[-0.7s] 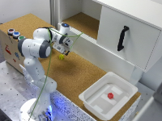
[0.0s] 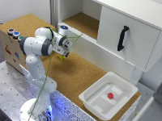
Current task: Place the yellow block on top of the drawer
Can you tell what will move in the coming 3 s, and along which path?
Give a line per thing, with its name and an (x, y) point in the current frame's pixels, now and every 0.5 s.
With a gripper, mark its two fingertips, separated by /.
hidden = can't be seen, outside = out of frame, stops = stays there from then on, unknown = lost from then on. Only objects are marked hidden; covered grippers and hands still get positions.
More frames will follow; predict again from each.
yellow block: (61, 57) (61, 57) (61, 57) (60, 49) (57, 40) (53, 32) (51, 27)
gripper: (66, 54)/(59, 51) (67, 57)/(60, 53) (64, 55)/(61, 54) (64, 48)/(61, 47) (59, 33)/(56, 33) (55, 26)/(52, 27) (52, 24)/(50, 25)

